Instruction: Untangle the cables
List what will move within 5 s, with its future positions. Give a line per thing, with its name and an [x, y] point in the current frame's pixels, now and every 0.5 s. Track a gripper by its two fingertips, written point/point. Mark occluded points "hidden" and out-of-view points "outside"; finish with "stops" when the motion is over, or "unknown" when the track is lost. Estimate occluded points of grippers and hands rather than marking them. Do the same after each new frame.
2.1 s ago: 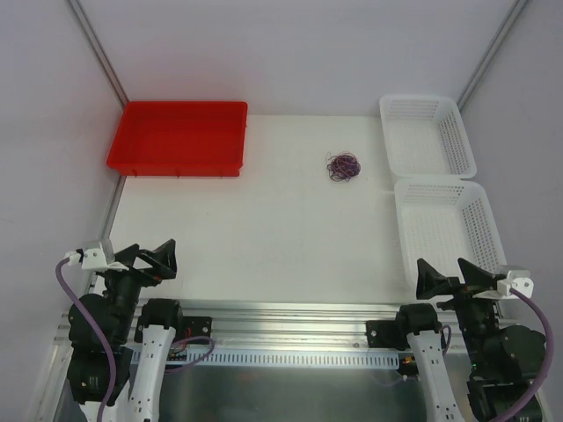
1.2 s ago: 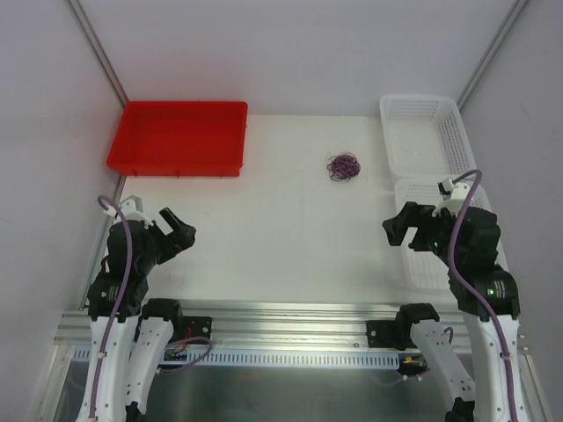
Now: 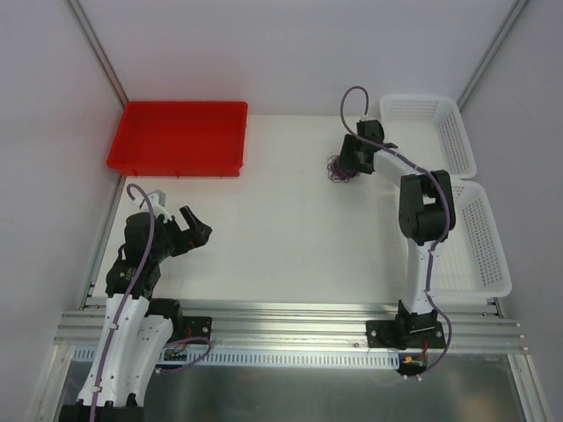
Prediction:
tangled cable bundle: [343, 168] [319, 195] [295, 240] [295, 258] [295, 258] [295, 258] [296, 257] [317, 241] [323, 233] [301, 244] [296, 238]
thin black cable: [343, 168] [319, 195] [295, 241] [295, 259] [295, 259] [295, 259] [296, 258] [317, 242] [324, 235] [301, 246] [296, 241]
robot's left gripper: [183, 237]/[210, 228] [184, 237]/[211, 228] [197, 237]/[221, 229] [230, 261]/[253, 252] [257, 260]/[278, 254] [271, 261]/[274, 260] [268, 250]/[269, 250] [216, 215]/[217, 214] [197, 214]/[198, 213] [202, 236]/[203, 236] [202, 238]/[204, 238]
robot's right gripper: [341, 165]/[357, 169] [333, 191]/[333, 191] [296, 246]/[297, 244] [294, 254]/[313, 240] [309, 252]/[332, 249] [298, 253]/[319, 251] [309, 254]/[309, 254] [339, 236]/[340, 236] [356, 226]/[358, 226] [333, 247]/[355, 244] [273, 239]/[297, 229]

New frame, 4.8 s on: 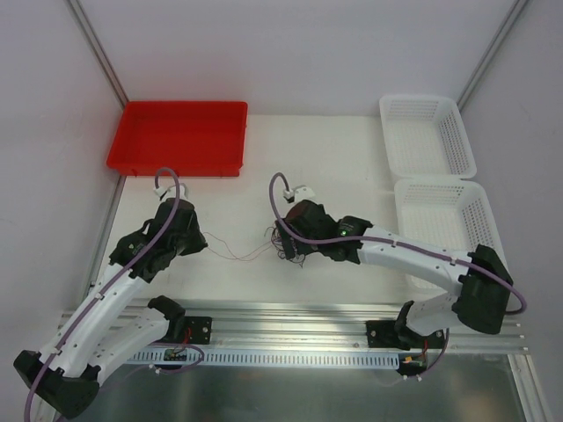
tangled cable bundle: [290, 242] [307, 232] [324, 222] [329, 218] [330, 225] [320, 243] [320, 244] [320, 244] [320, 244] [319, 244] [322, 236]
thin black cable: [290, 244] [308, 235] [325, 225] [330, 221] [330, 228] [321, 245] [321, 245] [321, 245] [321, 245] [320, 245] [323, 238]
robot's left gripper: [203, 238]/[204, 238] [198, 238]/[199, 237] [168, 227]/[169, 227] [170, 231]/[171, 231] [196, 235]/[200, 234] [216, 245]/[237, 241] [274, 230]/[296, 230] [296, 231]/[313, 226] [308, 229]/[310, 229] [308, 227]/[309, 227] [275, 205]/[276, 205]
robot's right gripper: [286, 246]/[310, 236] [280, 239]/[298, 232] [343, 217]/[343, 217] [367, 200]/[367, 200] [338, 219]/[347, 216] [335, 240]/[349, 236] [343, 240]/[357, 239] [339, 240]/[352, 240] [333, 235]/[347, 236] [321, 235]/[338, 238] [341, 237]/[342, 237]

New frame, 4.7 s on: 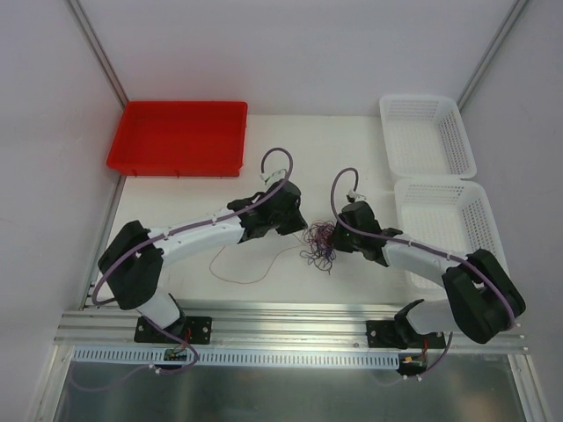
tangled cable bundle: [318, 244] [326, 230] [334, 217] [326, 232] [314, 255] [313, 258] [313, 258] [314, 258] [327, 252] [339, 246] [327, 249]
thin black cable: [319, 245] [326, 232] [334, 218] [326, 233] [315, 255] [314, 258] [314, 258] [315, 258] [328, 252] [339, 244] [328, 247]
robot's left gripper: [306, 225]/[307, 225] [229, 203]/[230, 203] [206, 234]/[207, 233] [230, 234]/[238, 231] [257, 250]/[276, 248] [297, 227]/[303, 227] [302, 236]/[308, 237] [309, 241]/[310, 241] [279, 209]/[280, 209] [205, 197]/[206, 197] [251, 226]/[260, 225]
robot's right gripper: [329, 241]/[331, 242] [356, 232]/[357, 232] [356, 206]/[357, 206] [317, 242]/[324, 241] [322, 232]/[337, 229] [322, 240]/[336, 240] [318, 243]/[332, 243] [316, 245]/[329, 246] [331, 245]/[332, 245] [356, 236]/[357, 236] [325, 246]/[325, 246]

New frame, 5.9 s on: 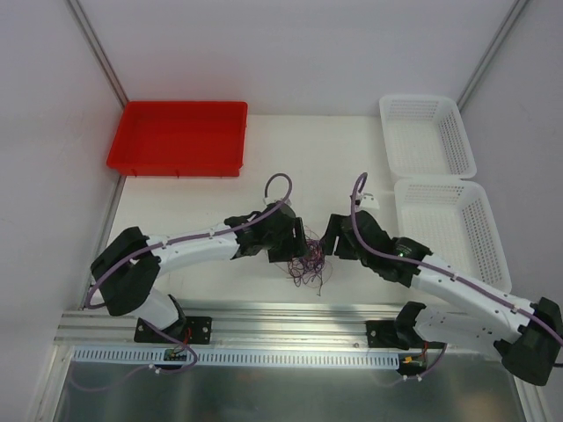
tangled cable bundle: [306, 261] [306, 261] [306, 261] [306, 259] [306, 255] [313, 252] [321, 252] [317, 251] [308, 247] [272, 236] [239, 230]
thin black cable: [307, 259] [307, 259] [307, 259] [307, 255] [307, 248] [312, 228] [318, 227] [317, 225] [318, 217] [339, 206] [356, 210]
robot's left gripper: [293, 258]/[311, 255] [301, 258]/[304, 258] [301, 258]/[303, 258] [300, 257]/[303, 257] [275, 246]/[292, 242] [276, 247]/[299, 244] [298, 253]/[318, 248] [312, 250]/[316, 249] [289, 244]/[290, 244] [227, 232]/[228, 232] [203, 234]/[204, 233]
robot's right gripper: [322, 241]/[343, 243] [320, 235]/[337, 233] [306, 245]/[312, 244] [307, 248]/[307, 248] [317, 226]/[317, 226] [321, 200]/[321, 200] [320, 201]/[320, 201] [314, 205]/[314, 205] [333, 198]/[333, 198] [378, 186]/[378, 186] [392, 182]/[392, 182]

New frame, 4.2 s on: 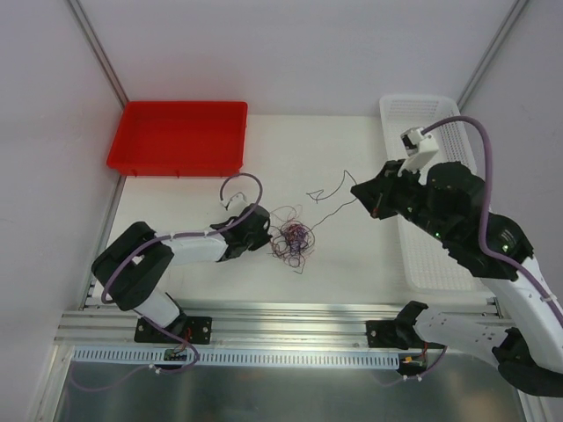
tangled cable bundle: [292, 240] [259, 234] [227, 228] [226, 228] [226, 228] [226, 228] [226, 228] [232, 231] [252, 238] [269, 243] [273, 247]
thin black cable: [329, 204] [346, 208] [363, 212] [389, 193] [426, 215] [437, 242] stops
robot's left gripper: [268, 236]/[269, 236] [205, 233]/[206, 232] [200, 224]/[210, 218] [169, 211]/[202, 205] [166, 224]/[199, 219] [168, 224]/[201, 219] [185, 230]/[216, 226] [208, 232]/[231, 222] [259, 249]/[261, 248] [269, 247]/[270, 247] [274, 256]/[275, 255]
robot's right gripper: [354, 187]/[354, 187] [391, 181]/[391, 181] [383, 183]/[383, 183] [404, 167]/[404, 167] [467, 174]/[467, 174] [416, 190]/[444, 205] [309, 214]/[333, 210] [282, 243]/[304, 235] [285, 248]/[305, 241] [289, 250]/[299, 248] [285, 238]/[295, 237]

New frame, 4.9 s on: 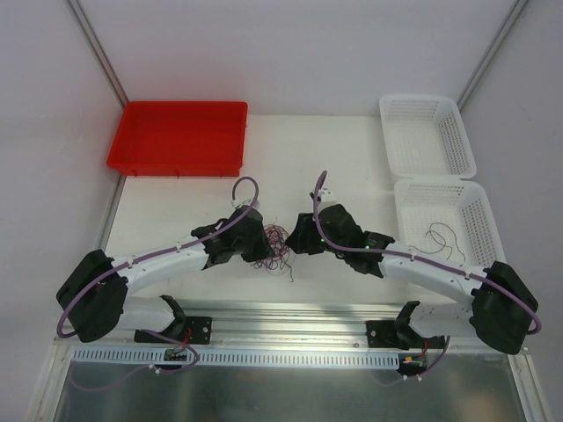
tangled cable bundle: [273, 246] [274, 250] [275, 251] [275, 252] [276, 253] [276, 253] [276, 251] [272, 247] [254, 237] [245, 235] [250, 239]
robot's left gripper: [273, 254]/[274, 254] [276, 260]/[277, 259] [276, 261]/[277, 261] [276, 263]/[277, 262] [276, 263]/[277, 262] [275, 265]/[276, 265] [272, 267]/[273, 266] [262, 264]/[263, 263] [235, 247]/[236, 246] [232, 245]/[233, 245] [245, 253]/[246, 253]
robot's right gripper: [286, 241]/[297, 239] [283, 232]/[292, 232] [282, 235]/[287, 235] [280, 231]/[285, 231] [279, 236]/[282, 236] [279, 236]/[283, 236] [287, 233]/[287, 233] [340, 193]/[340, 193] [419, 170]/[419, 170] [367, 201]/[375, 199] [286, 247]/[297, 242]

